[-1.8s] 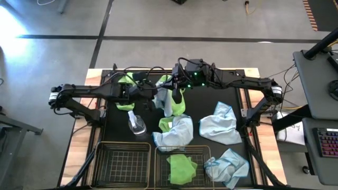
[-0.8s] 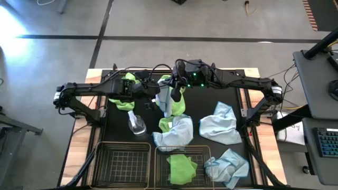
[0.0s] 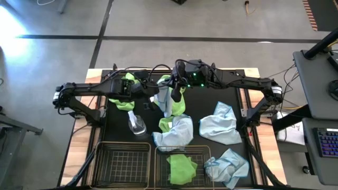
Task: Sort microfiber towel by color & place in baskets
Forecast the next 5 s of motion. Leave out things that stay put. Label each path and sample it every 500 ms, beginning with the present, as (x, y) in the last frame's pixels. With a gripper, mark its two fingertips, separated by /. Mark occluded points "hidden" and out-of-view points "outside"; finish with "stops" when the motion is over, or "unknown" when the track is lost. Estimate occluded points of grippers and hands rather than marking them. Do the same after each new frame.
light blue microfiber towel: (164, 98) (160, 100) (152, 107) (140, 121) (130, 141) (128, 148) (126, 154) (125, 161) (127, 164) (129, 162) (131, 163)
left gripper: (163, 89)/(163, 87) (157, 90)/(157, 88) (143, 95)/(144, 93) (125, 108)/(126, 106) (109, 129)/(111, 127) (109, 139)/(111, 138) (110, 149)/(112, 148) (112, 158)/(114, 157) (115, 157)/(117, 156) (116, 156)/(118, 154) (118, 157)/(121, 155)
right gripper: (161, 88)/(163, 80) (164, 87)/(166, 79) (168, 85)/(170, 78) (171, 84)/(173, 77) (172, 84)/(174, 77) (174, 86)/(176, 78) (176, 87)/(177, 79) (177, 89)/(179, 80) stops

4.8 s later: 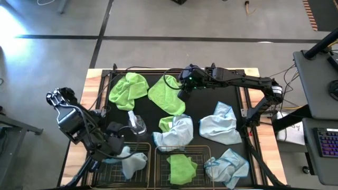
left gripper: (117, 156)/(119, 155) (119, 157)/(123, 155) (112, 159)/(124, 151) (113, 159)/(125, 151) (110, 156)/(123, 151) (109, 155)/(120, 152) (109, 155)/(118, 153) (108, 154)/(116, 155) (110, 154)/(114, 154) (110, 154)/(113, 154) (113, 155)/(116, 155)

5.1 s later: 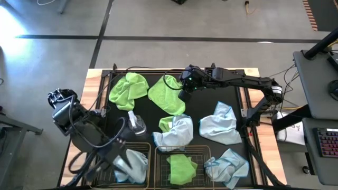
left gripper: (114, 155)/(116, 156) (114, 155)/(116, 156) (113, 155)/(116, 156) (113, 155)/(116, 156) (112, 154)/(115, 154) (111, 151)/(114, 151) (109, 150)/(114, 150) (106, 150)/(114, 150) (105, 150)/(116, 150) (104, 149)/(117, 149) (105, 144)/(118, 143)

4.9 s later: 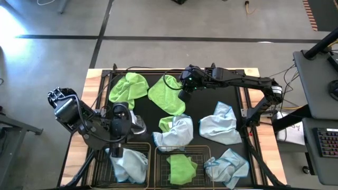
left gripper: (104, 148)/(117, 148) (109, 128)/(120, 122) (113, 108)/(120, 98) (110, 100)/(113, 91) (113, 100)/(115, 94) (116, 101)/(118, 95) (119, 103)/(122, 95) (122, 102)/(125, 94) (125, 97)/(129, 90) (126, 99)/(135, 92) (128, 99)/(138, 92)

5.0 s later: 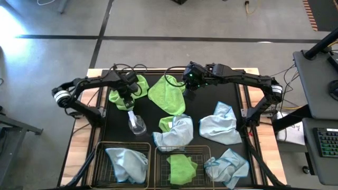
green microfiber towel: (128, 91) (128, 91) (128, 92) (127, 94) (134, 91) (141, 89) (149, 102) (159, 125) (168, 149) (171, 155) (171, 160)
left gripper: (128, 99)/(138, 92) (130, 95)/(138, 91) (132, 94)/(135, 92) (130, 96)/(133, 94) (132, 87)/(134, 85) (134, 78)/(135, 76) (141, 90)/(142, 88) (152, 115)/(153, 113) (163, 141)/(164, 138) (164, 146)/(165, 144) (163, 152)/(165, 148)

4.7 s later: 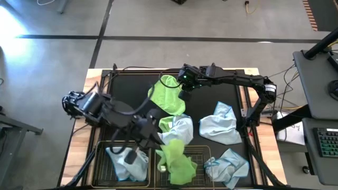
green microfiber towel: (172, 156) (171, 162) (171, 166) stops
left gripper: (163, 147)/(165, 145) (163, 155)/(166, 150) (160, 159)/(166, 152) (153, 156)/(164, 147) (135, 132)/(145, 124) (120, 104)/(127, 93) (112, 89)/(117, 77) (114, 93)/(117, 82) (116, 97)/(117, 87) stops
right gripper: (179, 90)/(181, 81) (179, 90)/(180, 81) (178, 90)/(180, 81) (178, 90)/(180, 81) (178, 90)/(180, 81) (177, 88)/(179, 79) (176, 88)/(178, 78) (175, 89)/(177, 79) (175, 91)/(178, 81) (178, 95)/(181, 85) (181, 98)/(183, 88)

